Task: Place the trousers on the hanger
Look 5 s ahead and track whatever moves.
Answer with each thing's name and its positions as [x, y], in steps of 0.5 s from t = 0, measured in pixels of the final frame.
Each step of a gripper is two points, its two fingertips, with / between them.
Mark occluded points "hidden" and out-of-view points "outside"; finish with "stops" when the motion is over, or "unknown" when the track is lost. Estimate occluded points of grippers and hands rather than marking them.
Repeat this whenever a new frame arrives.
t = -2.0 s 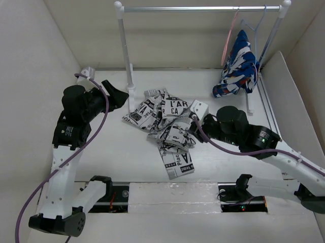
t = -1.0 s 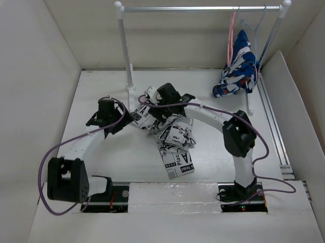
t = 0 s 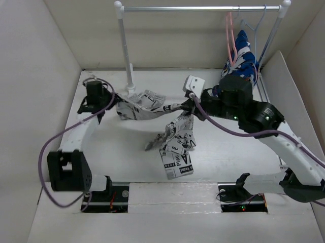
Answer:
newspaper-print trousers: [166, 125] [166, 123] [165, 126] [165, 127] [166, 126] [173, 126] [186, 125] [186, 125] [186, 127] [195, 134] [187, 133]
robot's left gripper: [117, 99]/[118, 98] [89, 72]/[90, 71] [104, 97]/[115, 90] [152, 133]/[154, 132] [157, 150]/[165, 149] [171, 147]/[172, 147] [173, 151]/[178, 150] [184, 146]/[189, 145] [183, 144]/[185, 144] [138, 135]/[140, 135] [114, 133]/[133, 130]
robot's right gripper: [180, 105]/[180, 105] [206, 93]/[206, 93] [194, 103]/[204, 95] [214, 147]/[225, 142] [219, 143]/[223, 142] [241, 121]/[241, 121] [248, 121]/[248, 121] [247, 119]/[247, 119] [246, 119]/[246, 119] [269, 130]/[269, 130] [270, 120]/[279, 125]

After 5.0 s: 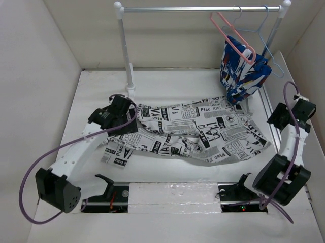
robot's left gripper: [114, 133]/[133, 130] [99, 126]/[110, 114] [108, 136]/[111, 133] [103, 111]/[104, 110] [94, 122]/[101, 115] [99, 119]/[101, 116] [92, 105]/[92, 104] [85, 106]/[86, 105] [83, 104]/[92, 95] [125, 101]/[137, 95] [167, 127]/[180, 127]
robot's right gripper: [270, 120]/[279, 125] [207, 127]/[211, 126] [179, 151]/[181, 147] [176, 165]/[176, 165] [176, 162]/[179, 153] [184, 149]/[188, 139] [191, 141]/[196, 132] [194, 137]/[199, 129] [217, 114]/[219, 112] [250, 131]/[262, 135] [254, 142]/[255, 143]

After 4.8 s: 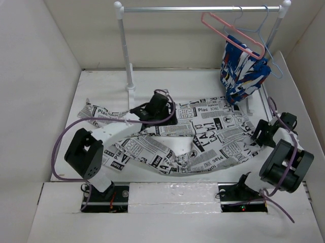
newspaper-print trousers: [184, 134] [180, 139] [181, 140] [181, 140] [187, 140] [194, 140] [196, 140] [195, 140] [195, 140] [194, 139] [186, 133]
robot's left gripper: [164, 122]/[176, 121] [166, 128]/[178, 127] [162, 129]/[174, 129] [159, 124]/[171, 123] [154, 115]/[166, 113] [138, 107]/[150, 103] [105, 121]/[114, 112] [100, 124]/[107, 115] [109, 157]/[116, 146] [114, 142]/[114, 139] [101, 92]/[102, 91]
robot's right gripper: [252, 137]/[263, 142] [250, 148]/[250, 148] [248, 124]/[260, 126] [235, 119]/[244, 121] [236, 120]/[236, 120] [262, 115]/[262, 115] [252, 113]/[261, 117] [225, 120]/[225, 120] [197, 125]/[202, 121] [195, 126]/[200, 122] [198, 126]/[203, 122]

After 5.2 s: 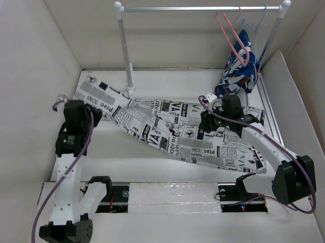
robot's left gripper: [100, 110]/[100, 109] [94, 141]/[95, 138] [84, 119]/[86, 116] [94, 145]/[100, 131] [92, 142]/[93, 140] [92, 109]/[93, 107] [96, 143]/[96, 141] [84, 150]/[89, 132] [84, 159]/[84, 146] [82, 158]/[82, 143] [85, 145]/[85, 143]
robot's right gripper: [199, 127]/[203, 123] [202, 134]/[207, 129] [202, 135]/[207, 130] [197, 138]/[201, 132] [196, 138]/[200, 133] [194, 140]/[198, 134] [194, 140]/[198, 135] [194, 140]/[198, 134] [194, 140]/[199, 133] [195, 140]/[200, 133] [202, 134]/[209, 128]

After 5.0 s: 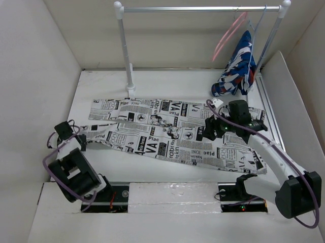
newspaper-print trousers: [184, 134] [185, 133] [186, 133] [186, 131] [187, 130] [187, 129] [188, 128] [187, 125] [185, 118] [185, 110] [185, 110]
robot's left gripper: [84, 146]/[84, 141] [83, 125]/[83, 123] [100, 125]/[101, 124] [99, 125]/[100, 124] [103, 126]/[103, 125] [104, 126]/[105, 125] [95, 128]/[96, 127] [85, 120]/[86, 119] [86, 113]/[86, 111] [94, 99]/[95, 99] [85, 103]/[96, 93]
robot's right gripper: [202, 134]/[208, 129] [234, 140]/[241, 141] [259, 145]/[269, 151] [260, 140]/[260, 140] [273, 141]/[284, 148] [260, 154]/[268, 161] [266, 156]/[266, 156] [276, 134]/[276, 134] [269, 107]/[269, 107] [261, 94]/[261, 94] [257, 90]/[264, 94]

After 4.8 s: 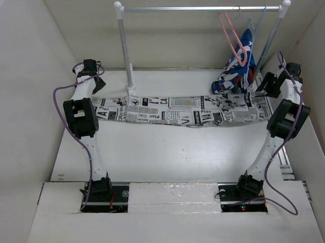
newspaper-print trousers: [185, 110] [184, 110] [183, 109] [180, 116] [175, 130] [174, 130] [179, 131] [193, 119] [189, 118] [175, 121] [155, 126]
robot's left gripper: [89, 98]/[100, 89] [89, 118]/[98, 107] [100, 117]/[102, 115] [91, 124]/[91, 123] [85, 142]/[91, 131] [108, 129]/[116, 120] [159, 135]/[160, 134] [186, 144]/[187, 144] [203, 152]/[205, 152] [129, 111]/[131, 110] [110, 88]/[111, 86]
robot's right gripper: [257, 91]/[265, 95] [249, 100]/[251, 100] [241, 114]/[246, 118] [241, 123]/[241, 123] [244, 137]/[255, 144] [254, 129]/[261, 138] [261, 118]/[262, 118] [264, 88]/[265, 88] [243, 72]/[244, 72] [185, 81]/[186, 81] [132, 88]/[133, 88]

